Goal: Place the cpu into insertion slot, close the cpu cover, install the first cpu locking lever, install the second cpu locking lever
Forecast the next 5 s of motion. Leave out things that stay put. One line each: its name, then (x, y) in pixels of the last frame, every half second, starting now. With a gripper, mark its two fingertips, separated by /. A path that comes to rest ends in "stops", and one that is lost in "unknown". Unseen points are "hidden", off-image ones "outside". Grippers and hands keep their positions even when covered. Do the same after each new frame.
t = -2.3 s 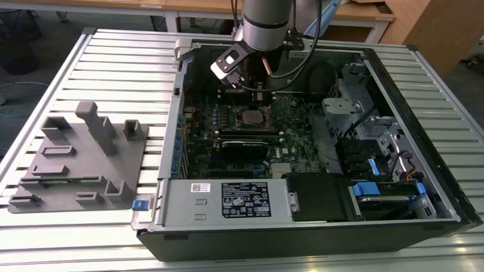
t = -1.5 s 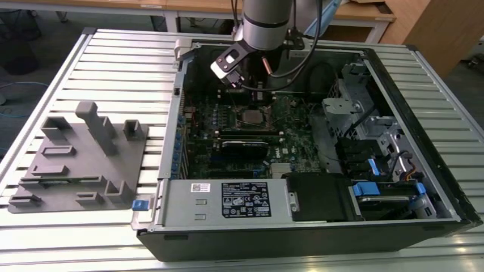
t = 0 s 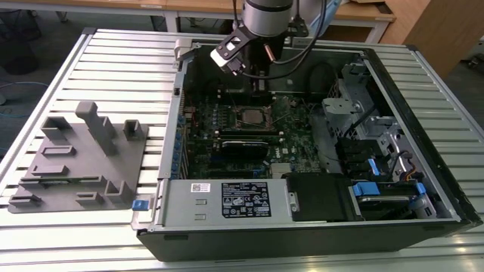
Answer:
gripper: (255, 108)/(255, 108) (255, 106)/(255, 106) (256, 104)/(256, 103) (256, 103)/(256, 103) (256, 103)/(256, 103) (258, 103)/(258, 103) (261, 103)/(261, 103) (268, 104)/(268, 103) (274, 104)/(274, 104) (281, 104)/(281, 104) (287, 104)/(287, 104)

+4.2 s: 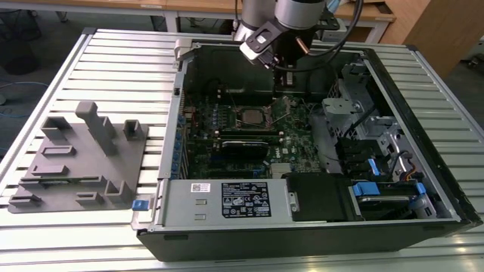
gripper: (277, 104)/(277, 104) (283, 104)/(283, 104) (290, 104)/(290, 104) (291, 104)/(291, 104) (295, 104)/(295, 104) (299, 104)/(299, 104) (299, 105)/(299, 105) (298, 107)/(298, 107) (298, 110)/(297, 110) stops

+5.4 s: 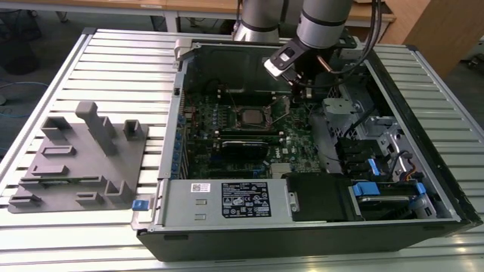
metal CPU socket cover: (279, 110) (275, 110) (269, 110) (258, 115) (254, 117) stops
gripper: (293, 113)/(293, 113) (287, 112)/(287, 112) (279, 111)/(279, 111) (271, 110)/(271, 110) (266, 110)/(266, 110) (266, 110)/(266, 110) (264, 110)/(264, 110) (263, 110)/(263, 110) (259, 111)/(259, 110) stops

